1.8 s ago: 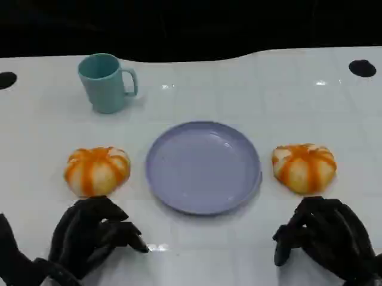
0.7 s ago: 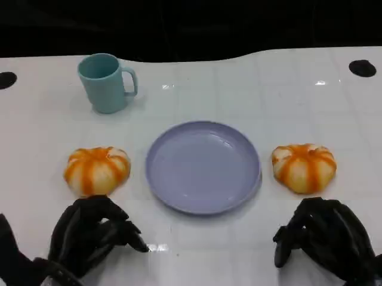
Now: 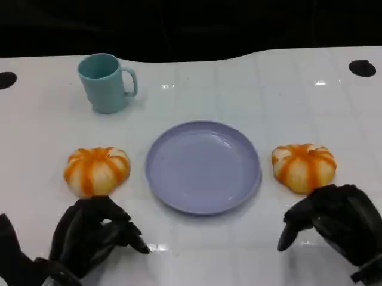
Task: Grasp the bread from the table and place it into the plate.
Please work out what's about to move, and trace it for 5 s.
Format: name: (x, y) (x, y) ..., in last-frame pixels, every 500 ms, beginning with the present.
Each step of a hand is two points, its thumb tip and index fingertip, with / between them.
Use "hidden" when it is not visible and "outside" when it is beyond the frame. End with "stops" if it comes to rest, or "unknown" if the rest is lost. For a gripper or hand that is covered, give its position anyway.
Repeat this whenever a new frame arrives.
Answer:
right black robot hand: (280, 250)/(285, 220) (312, 208)/(292, 169) (306, 213)/(290, 143) (309, 220)/(288, 131) (311, 220)/(281, 131) (312, 213)/(278, 131) (315, 208)/(283, 133) (314, 205)/(283, 139) (309, 201)/(279, 144) (304, 196)/(277, 149) (301, 191)/(281, 151)

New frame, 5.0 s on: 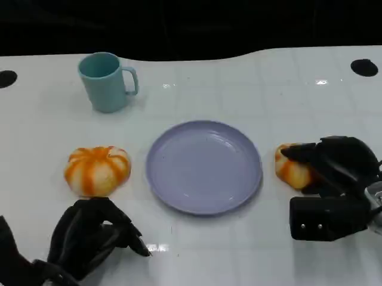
orange-striped bread bun: (306, 166) (307, 156) (302, 144) (271, 130) (240, 143) (224, 152) (215, 164) (212, 170) stops
right black robot hand: (301, 191)/(281, 151) (300, 182)/(284, 146) (294, 171)/(281, 138) (268, 161)/(252, 127) (239, 171)/(220, 141) (224, 179)/(202, 143) (216, 183)/(193, 132) (213, 185)/(192, 124) (230, 192)/(207, 131) (253, 204)/(234, 164) (276, 217)/(263, 203)

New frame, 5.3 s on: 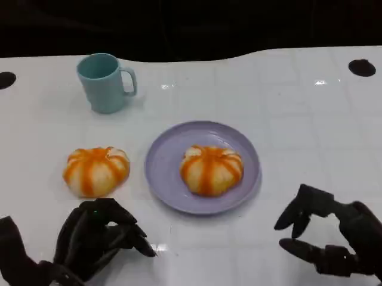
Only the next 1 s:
right black robot hand: (279, 242)/(275, 228) (284, 263)/(285, 256) (286, 245)/(290, 241)

